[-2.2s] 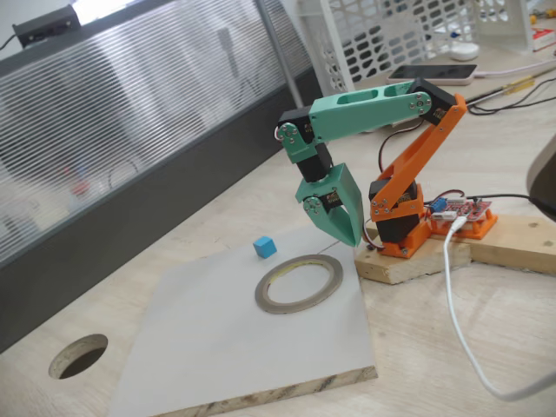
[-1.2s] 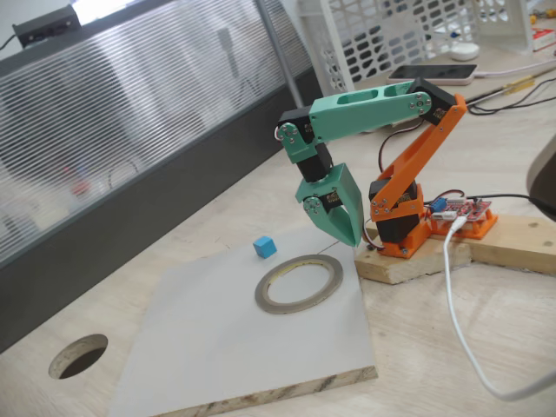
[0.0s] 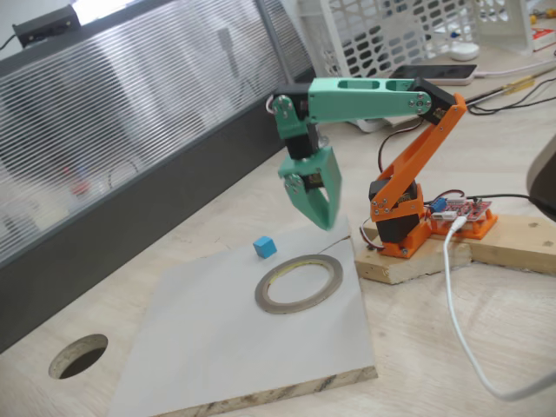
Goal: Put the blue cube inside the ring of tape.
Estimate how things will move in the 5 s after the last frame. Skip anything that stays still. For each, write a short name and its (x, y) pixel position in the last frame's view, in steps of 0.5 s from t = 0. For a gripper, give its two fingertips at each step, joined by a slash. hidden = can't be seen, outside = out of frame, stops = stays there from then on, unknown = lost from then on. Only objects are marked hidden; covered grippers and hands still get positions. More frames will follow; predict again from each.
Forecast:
green gripper: (328, 230)/(332, 229) (321, 219)/(324, 218) (317, 220)/(320, 219) (291, 226)/(294, 225) (256, 231)/(259, 231) (256, 233)/(260, 232) (259, 232)/(262, 231) (259, 232)/(263, 231) (260, 232)/(263, 231) (258, 234)/(261, 233) (253, 238)/(257, 237)

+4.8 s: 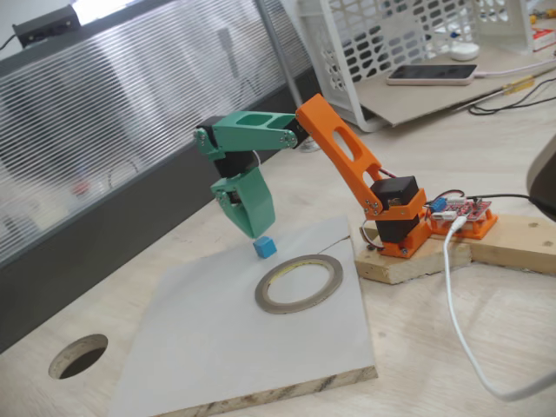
green gripper: (254, 238)/(257, 237) (253, 239)/(256, 238) (225, 236)/(257, 238) (213, 229)/(257, 238) (213, 230)/(258, 238) (214, 230)/(259, 239) (223, 239)/(267, 244) (235, 254)/(277, 252) (238, 256)/(278, 254) (242, 258)/(276, 254) (247, 261)/(270, 256)

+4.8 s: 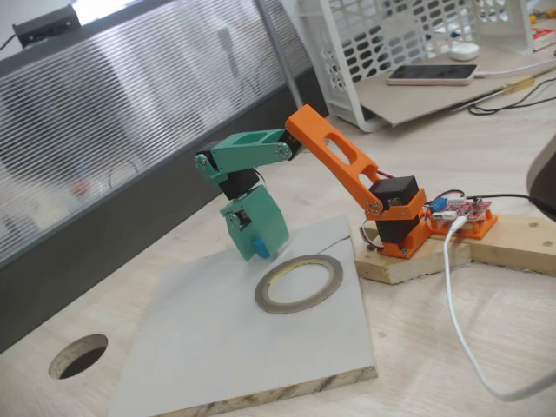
blue cube: (265, 248) (263, 248) (263, 248) (263, 247) (246, 217) (271, 210) (271, 228) (297, 243) (310, 262) (304, 266) (298, 268)
green gripper: (248, 261)/(274, 255) (244, 261)/(264, 258) (253, 262)/(267, 259) (253, 262)/(267, 259) (235, 232)/(249, 230) (261, 225)/(275, 222) (261, 246)/(280, 242) (290, 261)/(308, 255) (304, 281)/(322, 274) (296, 285)/(315, 280) (290, 287)/(309, 281)

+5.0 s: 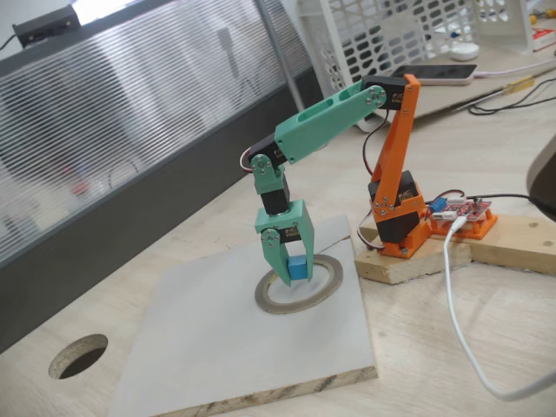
green gripper: (290, 287)/(309, 281) (290, 287)/(309, 281) (290, 287)/(309, 281) (290, 287)/(309, 281) (291, 287)/(311, 282) (290, 288)/(315, 281) (284, 283)/(316, 274) (277, 268)/(310, 258) (270, 252)/(304, 243) (281, 245)/(303, 239) (297, 239)/(303, 238)

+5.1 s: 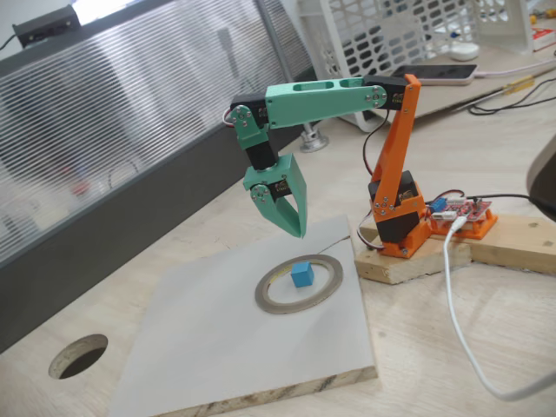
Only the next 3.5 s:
green gripper: (301, 238)/(303, 238) (338, 230)/(341, 229) (349, 232)/(352, 232) stops

